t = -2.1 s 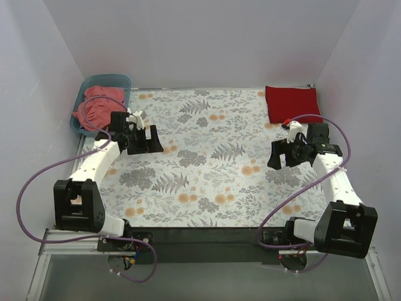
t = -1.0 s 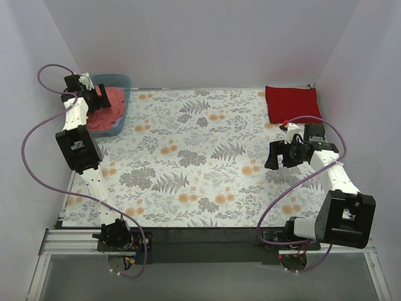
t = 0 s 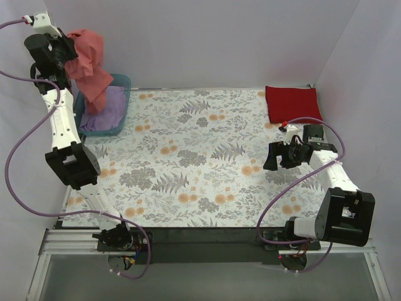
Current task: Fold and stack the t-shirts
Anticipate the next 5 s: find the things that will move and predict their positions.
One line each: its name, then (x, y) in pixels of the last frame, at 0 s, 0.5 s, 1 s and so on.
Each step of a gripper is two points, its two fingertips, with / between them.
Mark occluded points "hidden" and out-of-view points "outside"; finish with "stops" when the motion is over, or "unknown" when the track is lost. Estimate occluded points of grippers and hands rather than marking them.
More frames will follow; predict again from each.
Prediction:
salmon pink t-shirt: (89, 68) (107, 62) (167, 72) (183, 145) (183, 145) (183, 145) (183, 146) (184, 149) (196, 157) (196, 157) (199, 156)
robot's left gripper: (70, 41)/(72, 40) (83, 24)/(85, 23) (134, 52)/(144, 53) (139, 129)/(151, 130) (140, 160)/(153, 164) (133, 165)/(146, 169) (136, 168)/(141, 169) (134, 166)/(145, 169) (132, 175)/(143, 180) (147, 166)/(158, 174) (148, 153)/(149, 153)
robot's right gripper: (264, 167)/(280, 163) (264, 167)/(280, 164) (265, 166)/(280, 162) (264, 166)/(280, 162) (229, 170)/(239, 160) (203, 187)/(208, 171) (211, 175)/(211, 175) (228, 163)/(228, 163) (246, 171)/(246, 171) (247, 173)/(247, 173) (260, 168)/(260, 168)

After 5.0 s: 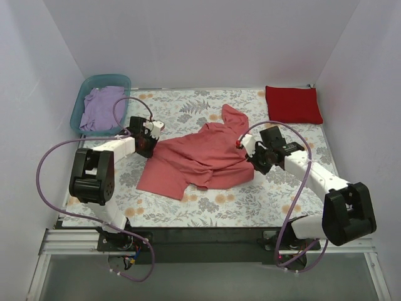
salmon pink t-shirt: (199, 156) (195, 152) (193, 149) (194, 149) stops
robot's left gripper: (150, 154)/(151, 155) (132, 147)/(133, 147) (127, 153)/(135, 154) (132, 151)/(142, 153) (134, 153)/(144, 156) (139, 159)/(151, 163) (140, 159)/(151, 163) (137, 161)/(148, 167) (128, 170)/(129, 182) (131, 179)/(130, 191) (129, 181)/(129, 185)
robot's right gripper: (256, 169)/(256, 169) (264, 157)/(264, 157) (261, 159)/(266, 155) (255, 177)/(259, 174) (265, 175)/(267, 174) (256, 177)/(258, 173) (255, 181)/(257, 174) (257, 178)/(257, 178) (257, 178)/(257, 178) (259, 180)/(259, 180) (259, 180)/(259, 180)

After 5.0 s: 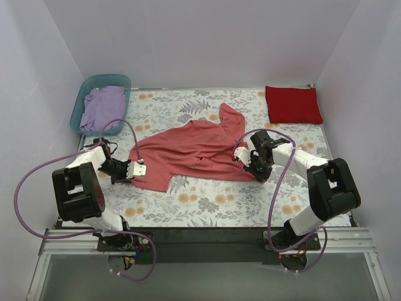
salmon pink t-shirt: (195, 152) (199, 132) (201, 103) (199, 79) (204, 118) (206, 174) (206, 189) (206, 180) (206, 175) (206, 180) (208, 184)
robot's left gripper: (130, 181)/(130, 182) (128, 128)/(129, 129) (106, 52)/(107, 52) (80, 27)/(82, 27) outside/(0, 54) (89, 87)/(92, 88) (139, 124)/(140, 125) (141, 107)/(142, 108) (140, 120)/(141, 121) (149, 156)/(150, 156) (151, 168)/(152, 169)
robot's right gripper: (259, 180)/(259, 180) (266, 138)/(266, 138) (300, 54)/(300, 54) (327, 20)/(327, 20) outside (319, 78)/(319, 78) (269, 125)/(269, 125) (265, 107)/(265, 107) (267, 109)/(267, 109) (272, 115)/(272, 115) (274, 121)/(274, 121)

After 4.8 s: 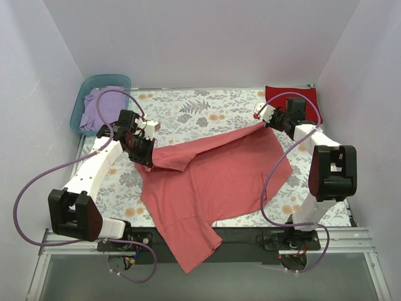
salmon pink t-shirt: (207, 183) (208, 185) (208, 185) (208, 185) (204, 172) (201, 166) (201, 165) (201, 165) (202, 165) stops
robot's left gripper: (151, 165)/(152, 166) (153, 172)/(154, 172) (154, 175)/(160, 178) (151, 162)/(156, 163) (149, 162)/(152, 162) (150, 133)/(153, 133) (152, 141)/(157, 141) (154, 155)/(160, 155) (153, 153)/(159, 153) (154, 151)/(160, 152) (174, 156)/(176, 157)
robot's right gripper: (273, 120)/(273, 120) (273, 126)/(273, 126) (274, 133)/(276, 126) (276, 123)/(278, 118) (264, 147)/(266, 143) (263, 137)/(267, 132) (254, 159)/(260, 152) (252, 169)/(258, 163) (258, 170)/(258, 170) (280, 194)/(284, 187) (261, 156)/(266, 151)

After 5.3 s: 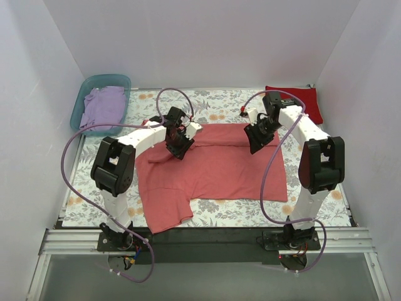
robot's left gripper: (179, 155)/(183, 159) (177, 149)/(180, 153) (178, 153)/(179, 153) (184, 149)/(185, 150) (188, 157)/(191, 159) (142, 163)/(150, 161) (145, 161)/(152, 157) (152, 161)/(159, 158) (153, 158)/(156, 157) (151, 163)/(154, 162) (145, 161)/(152, 157)
robot's right gripper: (251, 153)/(256, 149) (251, 150)/(256, 146) (253, 148)/(258, 145) (254, 148)/(259, 144) (252, 149)/(258, 145) (217, 153)/(221, 146) (196, 161)/(202, 156) (189, 160)/(196, 156) (190, 160)/(190, 160) (191, 162)/(191, 162) (200, 157)/(203, 155)

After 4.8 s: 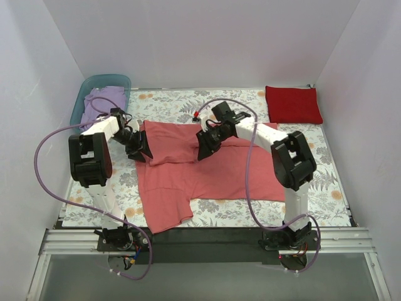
salmon pink t-shirt: (204, 166) (202, 166) (199, 166) (199, 166) (198, 160) stops
robot's left gripper: (146, 161)/(153, 157) (139, 163)/(146, 159) (137, 157)/(143, 155) (150, 140)/(154, 139) (151, 137)/(154, 136) (148, 131)/(156, 129) (139, 160)/(146, 168) (140, 189)/(146, 201) (143, 197)/(146, 210) (142, 191)/(144, 202) (143, 192)/(144, 201)
robot's right gripper: (198, 159)/(201, 156) (256, 159)/(260, 156) (264, 160)/(268, 157) (260, 137)/(262, 136) (258, 130)/(260, 128) (251, 127)/(262, 121) (260, 164)/(268, 151) (271, 197)/(275, 186) (274, 190)/(274, 190) stops

